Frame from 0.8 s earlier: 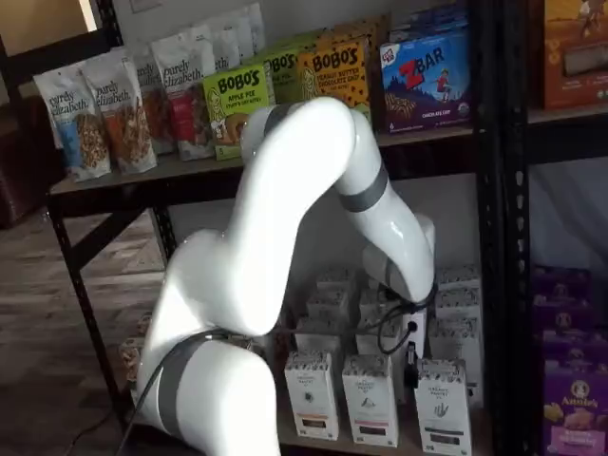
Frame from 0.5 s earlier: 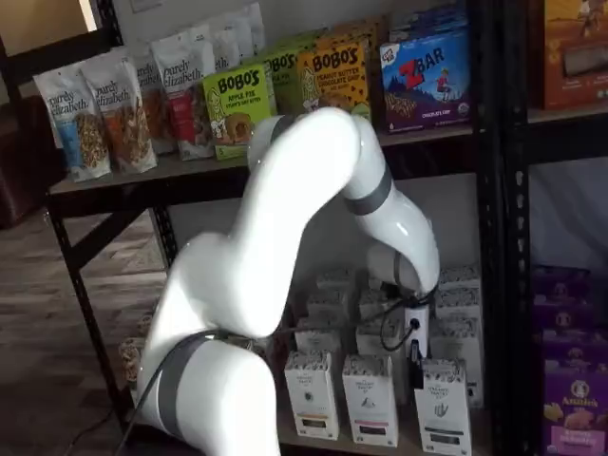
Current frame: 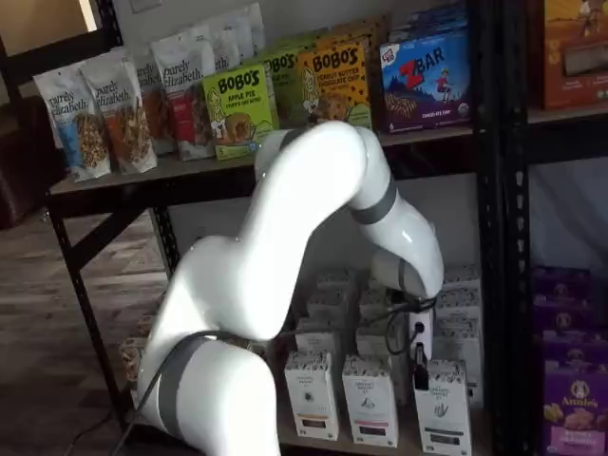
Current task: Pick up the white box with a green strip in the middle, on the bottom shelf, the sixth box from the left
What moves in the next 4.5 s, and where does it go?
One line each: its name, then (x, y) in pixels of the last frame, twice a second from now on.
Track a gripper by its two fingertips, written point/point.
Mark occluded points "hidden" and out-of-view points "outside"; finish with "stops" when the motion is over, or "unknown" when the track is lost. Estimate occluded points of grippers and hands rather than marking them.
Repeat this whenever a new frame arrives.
white box with green strip: (443, 408) (443, 408) (443, 408) (443, 408) (443, 408) (442, 408) (436, 416) (417, 411) (396, 402) (375, 393)
gripper: (422, 385)/(424, 355) (426, 391)/(427, 361) (430, 397)/(431, 368) (431, 398)/(432, 373) (431, 396)/(432, 377) (431, 395)/(432, 378) (426, 402)/(427, 385) (406, 404)/(407, 386) (384, 394)/(386, 375) (362, 384)/(365, 364)

